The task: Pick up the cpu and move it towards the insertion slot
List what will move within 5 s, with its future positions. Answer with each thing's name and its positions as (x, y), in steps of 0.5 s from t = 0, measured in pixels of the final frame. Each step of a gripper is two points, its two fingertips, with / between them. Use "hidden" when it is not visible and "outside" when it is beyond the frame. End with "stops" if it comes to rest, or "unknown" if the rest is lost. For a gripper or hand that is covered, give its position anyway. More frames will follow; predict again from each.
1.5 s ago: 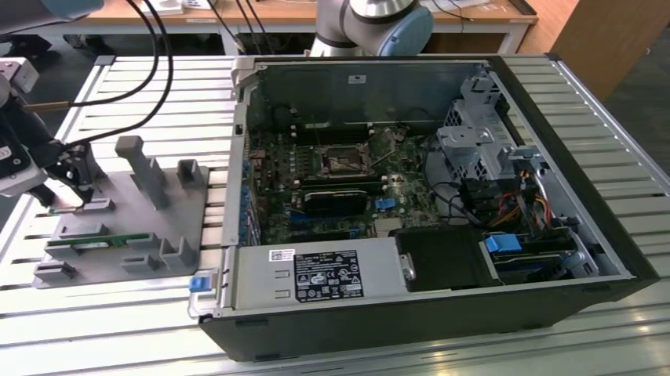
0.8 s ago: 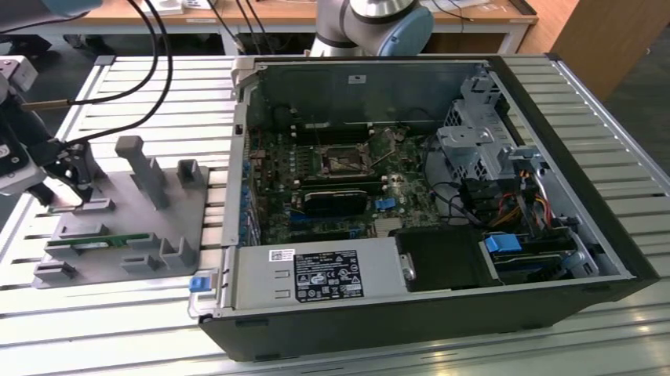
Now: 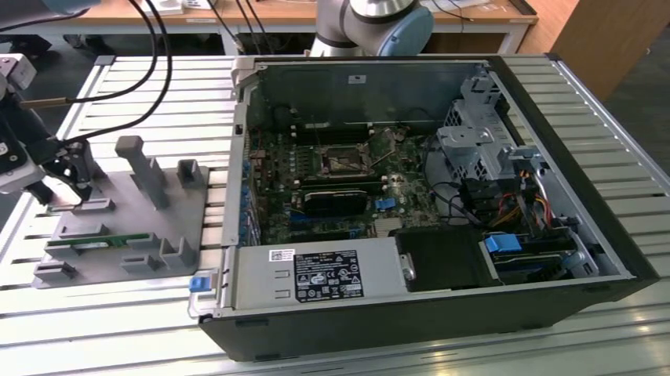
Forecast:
silver square CPU: (65, 200) (64, 199) (63, 198) (63, 197) (62, 196) (61, 196) (61, 195) (59, 194) (58, 192) stops
black two-finger gripper: (46, 201)/(86, 196) (45, 200)/(85, 196) (45, 199)/(84, 195) (44, 198)/(84, 194) (43, 198)/(84, 193) (42, 197)/(83, 193) (42, 196)/(82, 192) (40, 195)/(81, 191) (38, 194)/(80, 190) stops

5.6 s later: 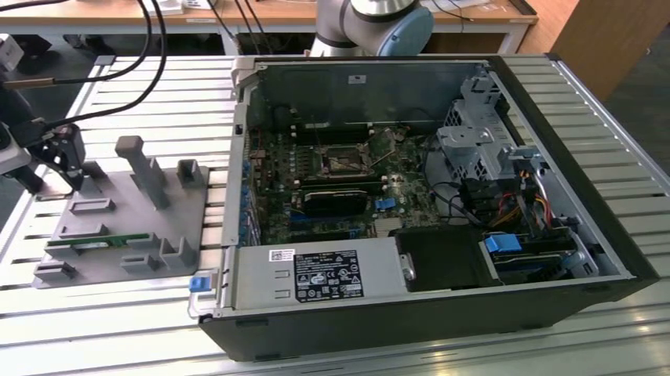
silver square CPU: (53, 188) (52, 187) (51, 185) (50, 184) (50, 183) (49, 182) (47, 180) (44, 178) (42, 175) (39, 171) (35, 167)
black two-finger gripper: (33, 189)/(76, 185) (32, 188)/(75, 184) (31, 186)/(74, 183) (30, 185)/(73, 182) (30, 184)/(73, 181) (28, 183)/(72, 180) (26, 181)/(70, 178) (23, 179)/(68, 176) (20, 176)/(65, 173) (17, 172)/(62, 169) (13, 168)/(59, 165)

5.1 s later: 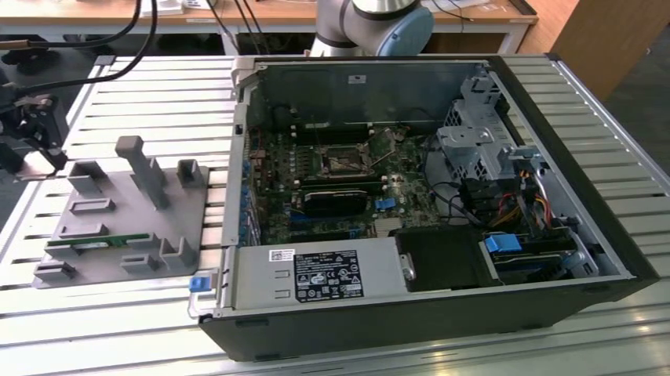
silver square CPU: (35, 166) (32, 163) (29, 160) (26, 156) (22, 152) (18, 148) (14, 144) (9, 138) (4, 132) (1, 126) (0, 122)
black two-finger gripper: (13, 167)/(59, 164) (9, 164)/(56, 161) (6, 161)/(53, 158) (3, 158)/(51, 155) (2, 154)/(47, 151) (1, 150)/(44, 146) (0, 146)/(40, 142) (0, 141)/(36, 136) (0, 134)/(30, 130) (0, 126)/(25, 123) (0, 122)/(22, 119)

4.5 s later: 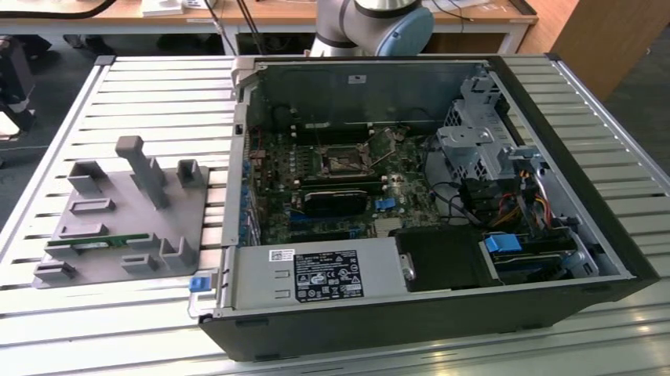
silver square CPU: (1, 126) (0, 122) (0, 119) hidden hidden hidden hidden hidden (0, 98) (0, 95) (4, 94)
black two-finger gripper: (0, 126)/(25, 123) (0, 122)/(22, 119) (0, 118)/(18, 114) (0, 112)/(14, 108) (0, 107)/(9, 102) (0, 103)/(7, 99) (0, 99)/(5, 95) (0, 96)/(9, 92) (0, 95)/(16, 91) (0, 95)/(23, 91) (0, 95)/(31, 91)

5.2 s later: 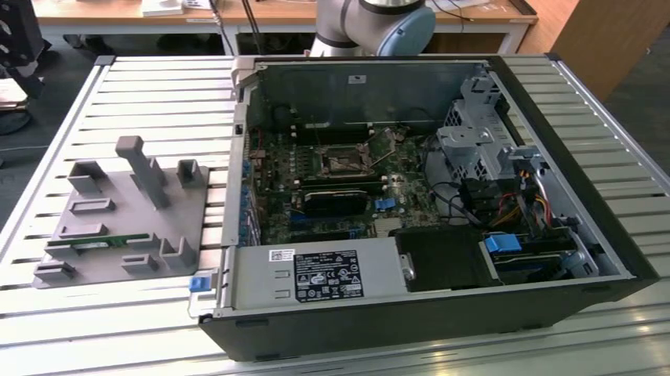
silver square CPU: (6, 94) (15, 94) (22, 94) (29, 94) (35, 93) (41, 93) (48, 92) (55, 92) (61, 92) (67, 92) (73, 92)
black two-finger gripper: (0, 95)/(35, 91) (0, 95)/(43, 90) (2, 95)/(51, 90) (6, 95)/(57, 90) (10, 94)/(64, 90) (15, 94)/(70, 90) (22, 94)/(77, 89) (28, 93)/(83, 89) (35, 93)/(89, 89) (40, 93)/(94, 89) (46, 93)/(100, 89)

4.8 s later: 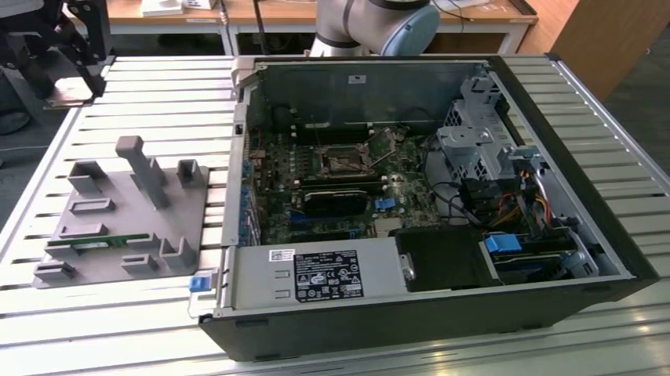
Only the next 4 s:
silver square CPU: (70, 92) (76, 92) (83, 91) (89, 91) (95, 91) (101, 91) (107, 91) (112, 91) (118, 91)
black two-finger gripper: (44, 93)/(97, 89) (50, 93)/(103, 89) (56, 92)/(109, 89) (62, 92)/(114, 89) (69, 92)/(120, 89) (75, 92)/(126, 89) (81, 92)/(132, 88) (87, 92)/(138, 88) (93, 92)/(144, 88)

